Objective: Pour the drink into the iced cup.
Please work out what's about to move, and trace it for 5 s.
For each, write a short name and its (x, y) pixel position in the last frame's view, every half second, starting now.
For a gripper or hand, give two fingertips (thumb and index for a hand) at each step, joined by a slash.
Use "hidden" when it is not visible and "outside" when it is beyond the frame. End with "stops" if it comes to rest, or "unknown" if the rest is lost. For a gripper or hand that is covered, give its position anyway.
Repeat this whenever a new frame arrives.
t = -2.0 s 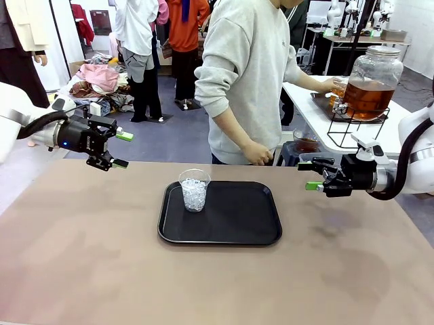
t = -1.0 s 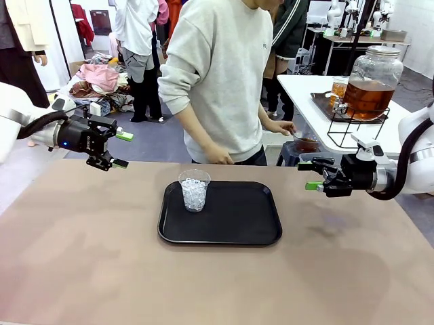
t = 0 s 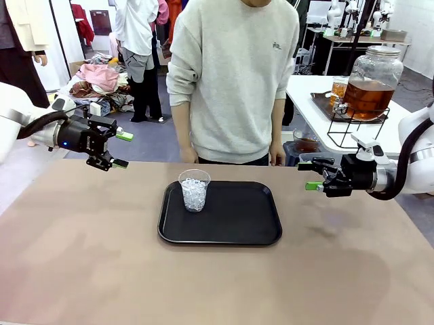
hand on the left: (197, 162)/(193, 167) (193, 160)/(189, 163) (182, 161)/(178, 165) (179, 161)/(175, 166) (175, 162)/(171, 166) stops
hand on the right: (273, 165)/(279, 165) (256, 140)/(246, 144) (207, 158)/(197, 171) (206, 160)/(196, 173) (206, 161)/(195, 176) (206, 160)/(196, 175) stops
robot's left gripper: (132, 140)/(128, 164) (132, 140)/(128, 164) (132, 140)/(128, 164) (132, 140)/(128, 164) (132, 140)/(128, 164) (129, 140)/(130, 153) (131, 147)/(134, 153) (132, 149)/(136, 149) (141, 169)/(147, 153) (149, 179)/(153, 161) (149, 178)/(153, 160)

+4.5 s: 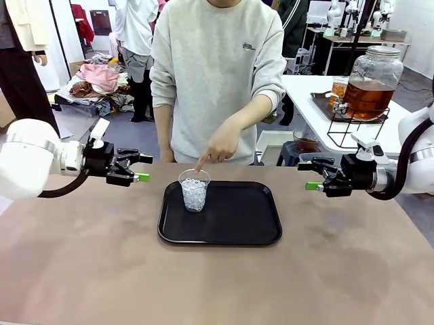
hand on the right: (206, 158)/(196, 171) (206, 158)/(196, 172) (206, 158)/(196, 173) (205, 158)/(196, 173) (212, 150)/(199, 167) (250, 152)/(254, 157) (252, 158)/(256, 162) (253, 163)/(257, 167) stops
robot's left gripper: (149, 179)/(153, 161) (149, 178)/(153, 160) (159, 186)/(162, 168) (167, 188)/(169, 170) (174, 192)/(175, 175) (175, 197)/(176, 180) (181, 202)/(183, 184) (184, 200)/(186, 183) (188, 202)/(190, 185) (193, 201)/(195, 184) (197, 199)/(198, 183)

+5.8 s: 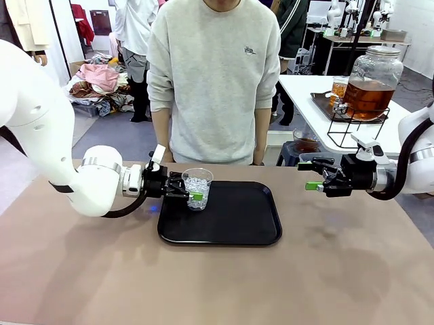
clear plastic cup with ice: (197, 190) (198, 180) (203, 148) (204, 137) stops
hand on the left: (174, 162)/(170, 167) (176, 162)/(171, 167) (175, 162)/(170, 167) (184, 161)/(180, 165) (198, 147)/(194, 151) (219, 96)/(212, 104) (225, 125)/(200, 124) (220, 128)/(197, 133) stops
hand on the right: (254, 163)/(257, 167) (255, 163)/(258, 167) (257, 162)/(260, 167) (263, 162)/(267, 166) (267, 163)/(271, 167) (267, 162)/(270, 166) (261, 162)/(264, 165) stops
robot's left gripper: (202, 198)/(203, 184) (204, 190)/(204, 176) (208, 158)/(207, 144) (211, 143)/(209, 130) stops

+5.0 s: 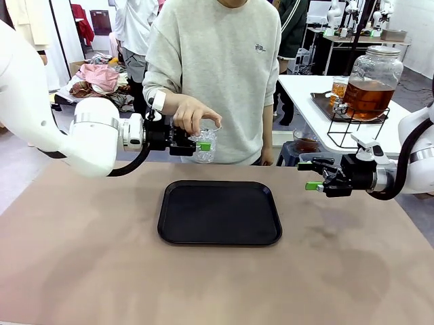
clear plastic cup with ice: (204, 140) (207, 139) (207, 138) (204, 137) (206, 138) (234, 134) (283, 123) (311, 119) (321, 126) (326, 126) (329, 126)
hand on the left: (220, 127)/(197, 134) (222, 124)/(200, 133) (221, 123)/(199, 131) (219, 123)/(196, 131) (221, 125)/(199, 133) (248, 122)/(232, 129) (296, 111)/(288, 116) (330, 102)/(323, 108) (354, 91)/(347, 98) (349, 90)/(345, 96) (347, 89)/(345, 95)
hand on the right: (262, 162)/(264, 166) (261, 162)/(264, 166) (259, 162)/(262, 166) (257, 161)/(260, 165) (256, 161)/(259, 164) (265, 150)/(270, 153) (284, 129)/(293, 129) (304, 116)/(314, 113) (314, 125)/(323, 117) (319, 125)/(329, 118) (321, 125)/(333, 118)
robot's left gripper: (210, 147)/(209, 133) (198, 149)/(198, 134) (161, 162)/(165, 145) (130, 181)/(135, 162) stops

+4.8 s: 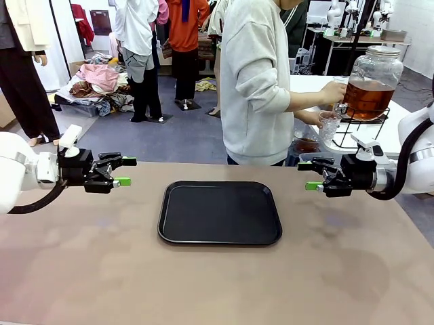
clear plastic cup with ice: (328, 126) (328, 126) (327, 125) (327, 126) (328, 126) (327, 126) (327, 126) (325, 126) (324, 126) (327, 119) (334, 107)
hand on the left: (347, 89)/(344, 95) (348, 90)/(346, 96) (350, 91)/(348, 97) (351, 91)/(349, 97) (351, 91)/(349, 97) (351, 91)/(349, 97) (351, 91)/(349, 97) (350, 90)/(349, 96) (348, 88)/(349, 95) (341, 97)/(342, 103) (326, 111)/(326, 117)
hand on the right: (321, 125)/(332, 118) (321, 125)/(333, 117) (319, 123)/(335, 117) (319, 123)/(336, 117) (319, 123)/(338, 118) (319, 123)/(337, 118) (318, 123)/(337, 118) (317, 123)/(335, 118) (316, 123)/(333, 118) (321, 117)/(334, 111) (332, 106)/(340, 99)

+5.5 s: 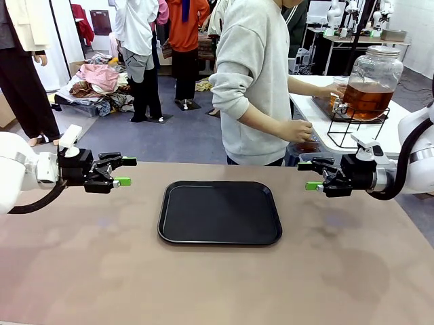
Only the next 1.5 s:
hand on the left: (311, 125)/(310, 131) (307, 127)/(306, 133) (305, 128)/(304, 134) (302, 129)/(301, 135)
hand on the right: (342, 95)/(345, 87) (340, 99)/(345, 91) (337, 100)/(342, 94) (333, 92)/(332, 85)

